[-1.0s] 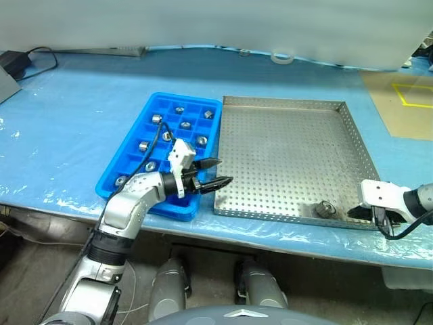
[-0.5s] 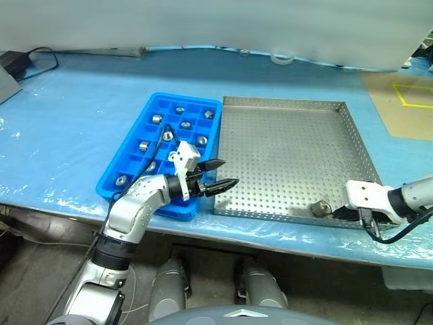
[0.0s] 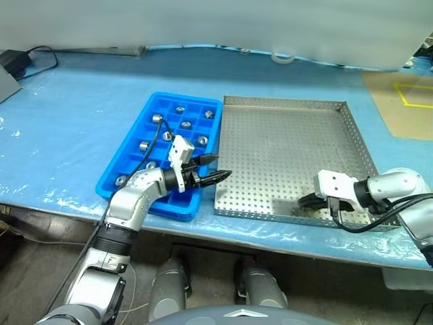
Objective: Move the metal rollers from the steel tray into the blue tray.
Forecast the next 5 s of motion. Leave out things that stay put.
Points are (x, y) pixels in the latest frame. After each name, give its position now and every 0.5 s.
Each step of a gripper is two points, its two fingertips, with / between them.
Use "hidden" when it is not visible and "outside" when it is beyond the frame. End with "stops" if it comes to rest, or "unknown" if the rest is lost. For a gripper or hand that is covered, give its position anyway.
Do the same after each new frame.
metal roller: (308, 206) (309, 206) (321, 192) (330, 199) (331, 199) (333, 201) (332, 202) (327, 195) (294, 179) (228, 171) (205, 173)
left gripper: (220, 156)/(233, 171) (219, 162)/(232, 181) (218, 164)/(231, 181) (220, 157)/(232, 174) (221, 161)/(234, 178) (222, 163)/(235, 181) (222, 164)/(234, 182) (220, 163)/(233, 181) (199, 161)/(213, 179) (153, 165)/(169, 182) (145, 168)/(163, 184)
right gripper: (298, 200)/(300, 205) (300, 199)/(299, 205) (299, 164)/(300, 166) (311, 162)/(312, 170) (333, 189)/(330, 217) (333, 186)/(328, 213) (335, 192)/(332, 214) (327, 186)/(323, 203) (293, 171)/(292, 187) (225, 162)/(227, 180) (202, 163)/(205, 181)

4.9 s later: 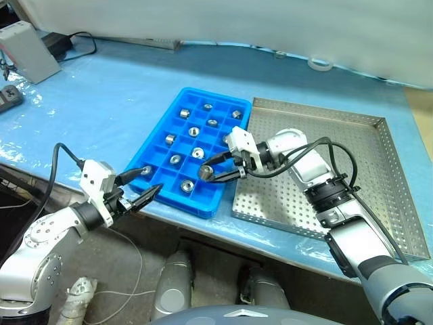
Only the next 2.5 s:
metal roller: (206, 173) (204, 173) (209, 177) (206, 177) (195, 178) (194, 178)
left gripper: (145, 169)/(163, 184) (145, 165)/(164, 181) (152, 164)/(170, 179) (179, 109)/(198, 121) (212, 108)/(230, 118) (221, 108)/(239, 119)
right gripper: (202, 164)/(206, 181) (202, 161)/(202, 180) (211, 146)/(210, 174) (231, 100)/(234, 108) (269, 108)/(284, 112) (276, 108)/(303, 112)

